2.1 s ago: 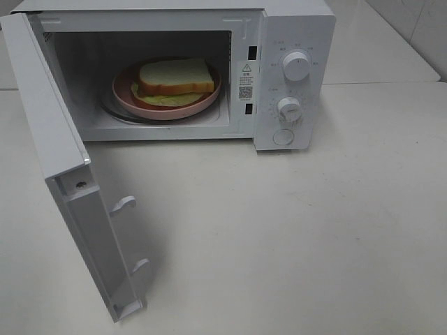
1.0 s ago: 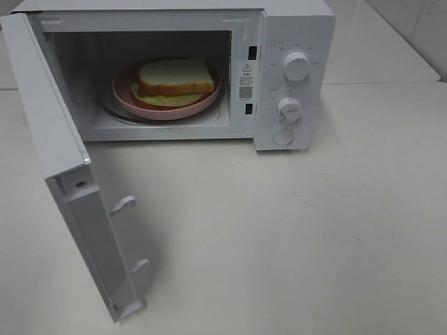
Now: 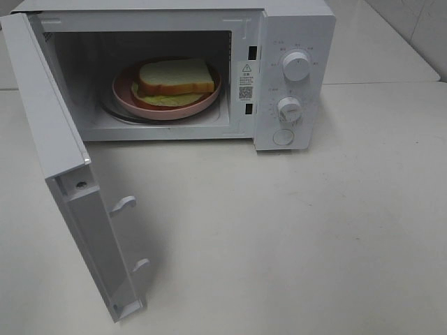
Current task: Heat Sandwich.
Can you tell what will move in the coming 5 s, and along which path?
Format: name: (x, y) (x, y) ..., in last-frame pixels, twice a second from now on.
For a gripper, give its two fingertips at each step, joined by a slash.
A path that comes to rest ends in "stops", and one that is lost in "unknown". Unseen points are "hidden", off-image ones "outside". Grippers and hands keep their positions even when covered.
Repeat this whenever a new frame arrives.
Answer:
white microwave door: (70, 161) (70, 161) (70, 161) (70, 161) (70, 161) (70, 161) (70, 161) (70, 161) (84, 156) (133, 121) (142, 103)
left gripper: outside outside outside outside outside outside outside outside (36, 109)/(39, 117) (87, 99)/(89, 107) (119, 81)/(124, 88)

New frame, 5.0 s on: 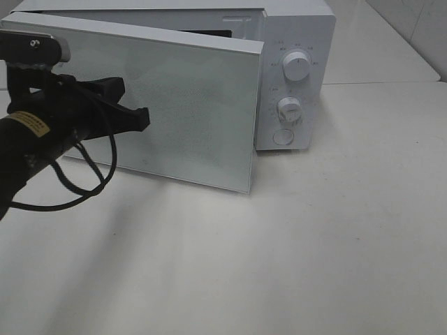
white microwave door: (142, 103) (142, 90) (142, 85) stops
left gripper: (119, 81)/(124, 88) (164, 67)/(168, 73) (193, 62)/(198, 67) (208, 62)/(212, 67) (210, 61)/(215, 66) (205, 68)/(210, 73) (202, 102)/(206, 108) (210, 161)/(210, 171) (176, 181)/(172, 193) outside outside

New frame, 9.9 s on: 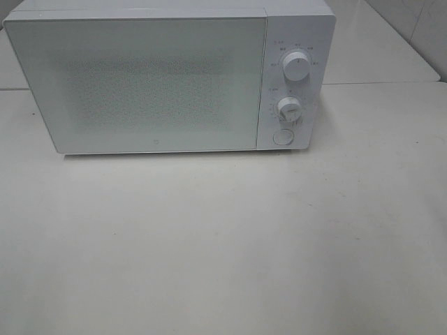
right gripper: outside outside outside outside (329, 124)/(360, 126) (302, 132)/(337, 133) (283, 127)/(320, 128) (272, 113)/(310, 113) (266, 107)/(306, 107) (264, 108)/(304, 108) (272, 110)/(302, 109)

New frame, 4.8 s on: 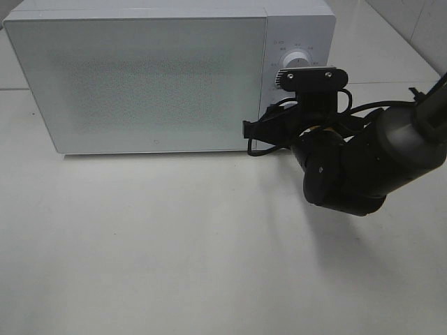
right gripper: (270, 110)/(302, 110) (276, 109)/(300, 109) (278, 108)/(300, 110) (279, 107)/(299, 112) (282, 101)/(297, 117) (288, 99)/(291, 120) (292, 98)/(287, 121) (294, 97)/(285, 122) (293, 94)/(284, 126) (292, 91)/(283, 131) (290, 87)/(282, 134)

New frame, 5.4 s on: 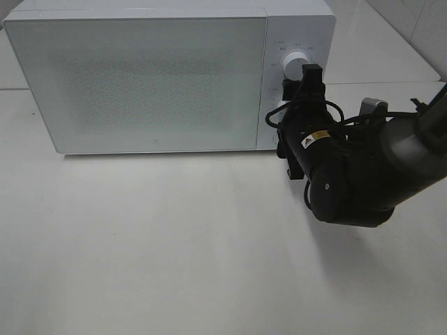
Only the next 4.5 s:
right gripper: (286, 84)/(280, 135) (291, 86)/(290, 134) (302, 86)/(305, 134) (288, 112)/(275, 141) (293, 184)/(291, 205) (349, 233)/(356, 252) outside outside outside outside

